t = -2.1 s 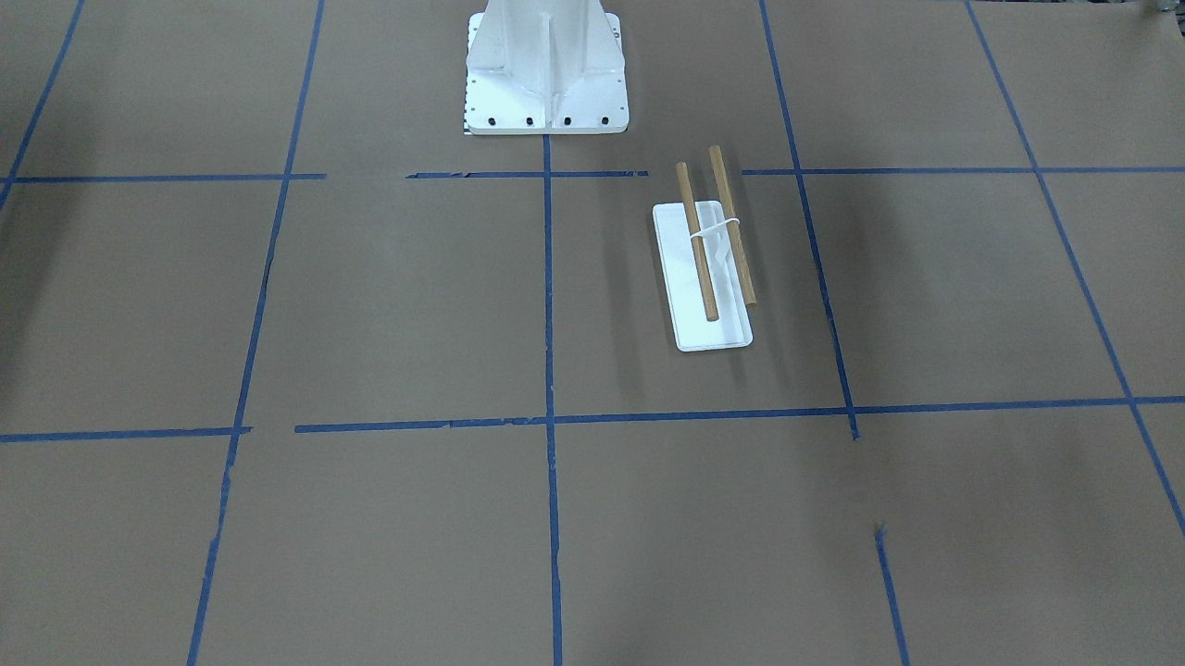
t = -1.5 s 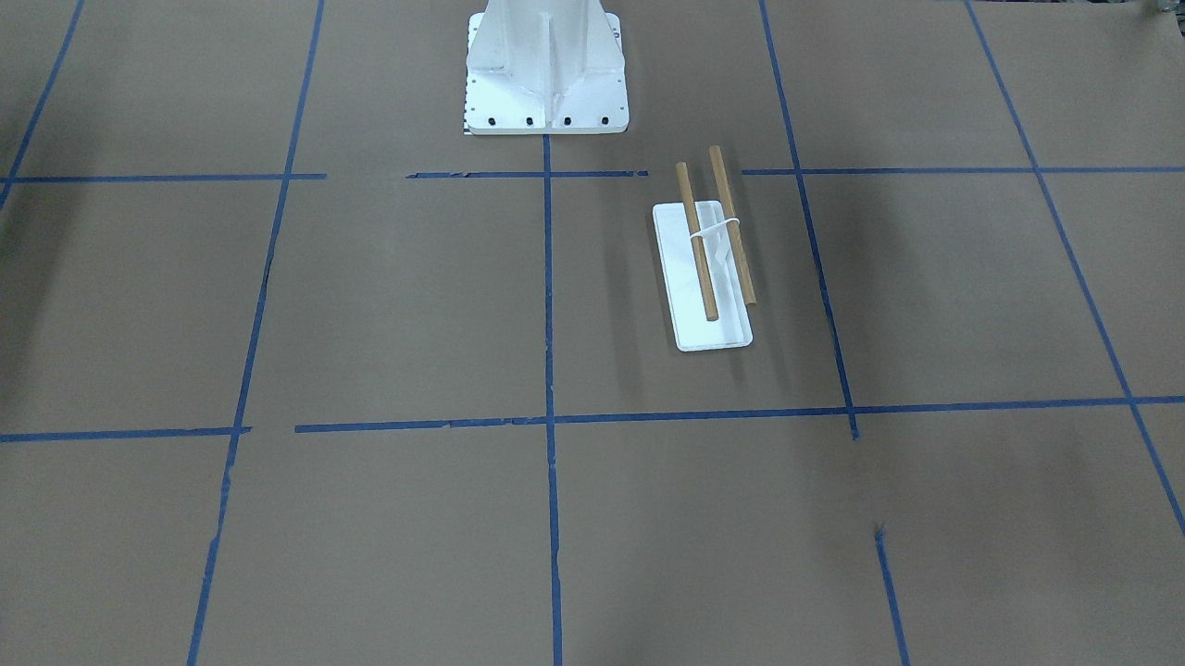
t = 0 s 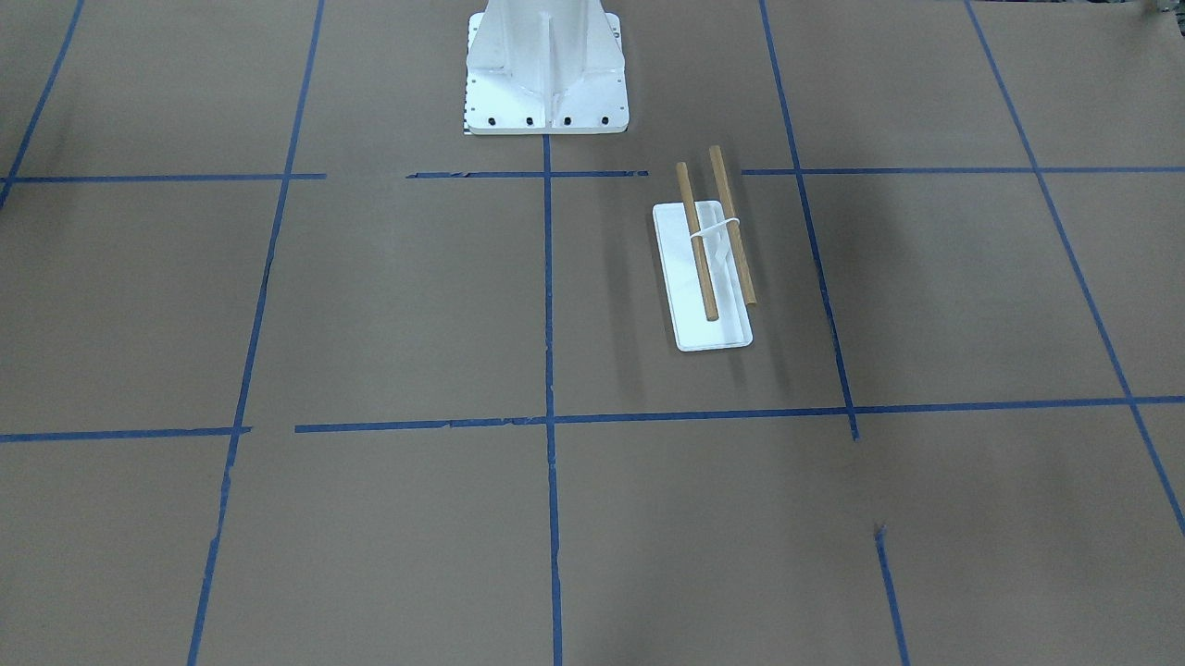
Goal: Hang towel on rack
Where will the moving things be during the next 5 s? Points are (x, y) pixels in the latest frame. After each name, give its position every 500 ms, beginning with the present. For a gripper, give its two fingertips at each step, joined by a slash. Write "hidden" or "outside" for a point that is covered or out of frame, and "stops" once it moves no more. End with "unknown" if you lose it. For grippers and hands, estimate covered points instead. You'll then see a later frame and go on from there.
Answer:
purple towel: hidden hidden hidden hidden hidden hidden hidden (69, 385) (222, 332) (375, 279) (472, 238)
robot's left gripper: outside outside outside outside outside outside outside outside (1164, 339)/(1090, 316) (956, 320)/(910, 297) (736, 292)/(693, 278)
robot's right gripper: outside outside outside outside outside outside outside (60, 399)/(56, 401) (292, 324)/(288, 327) (440, 214)/(437, 216) (494, 165)/(491, 168)

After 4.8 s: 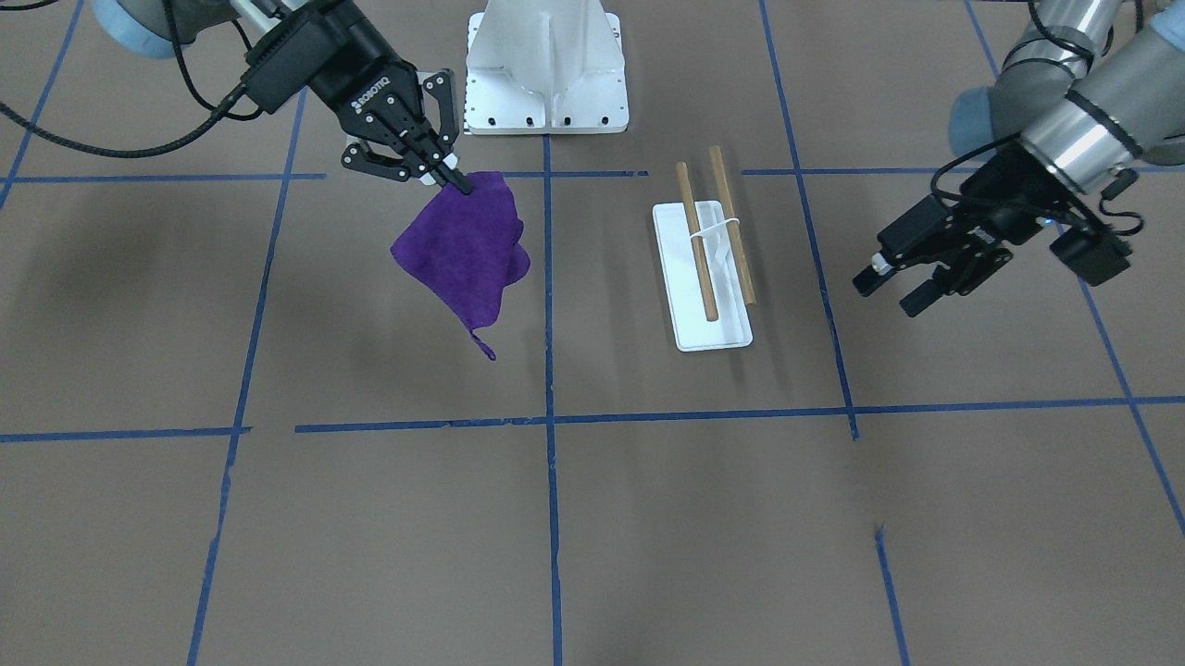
purple towel: (465, 248) (481, 224) (498, 200) (505, 186) (505, 180) (504, 175) (519, 202) (544, 249) (538, 244) (533, 238) (545, 220)
robot's left gripper: (835, 311)/(792, 293) (633, 262)/(587, 251) (576, 254)/(526, 243) (554, 245)/(505, 233) (534, 225)/(492, 217) (510, 219)/(509, 219) (511, 217)/(510, 216) (513, 218)/(512, 218) (507, 210)/(506, 210) (500, 208)/(499, 208) (510, 196)/(508, 196)
robot's right gripper: (482, 179)/(478, 182) (506, 147)/(503, 150) (510, 137)/(507, 140) (512, 131)/(509, 134) (512, 130)/(509, 133) (509, 121)/(506, 124) (517, 108)/(492, 133) (489, 64)/(429, 126) (335, 62)/(273, 121) (128, 149)/(52, 189) (2, 191)/outside

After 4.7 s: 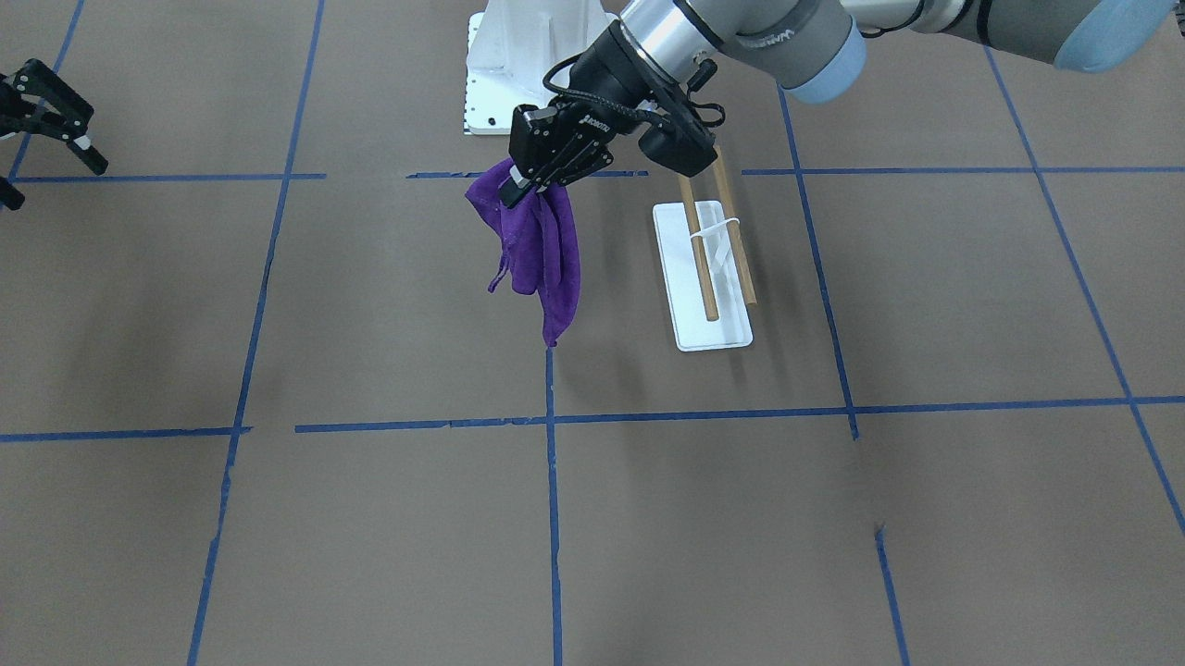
purple towel: (531, 237) (552, 212) (572, 187) (603, 185) (653, 201) (699, 216) (711, 230) (724, 244) (709, 243) stops
robot's left gripper: (503, 205)/(502, 205) (513, 191)/(511, 190) (554, 157)/(552, 157) (608, 163)/(606, 163) (689, 188)/(688, 189) (782, 224)/(781, 225) (815, 244)/(814, 245) (824, 244)/(822, 246) (854, 219)/(811, 246) (961, 241)/(894, 260) (1096, 279)/(1015, 279)
robot's right gripper: (82, 172)/(2, 206) outside outside outside outside outside outside outside outside outside outside

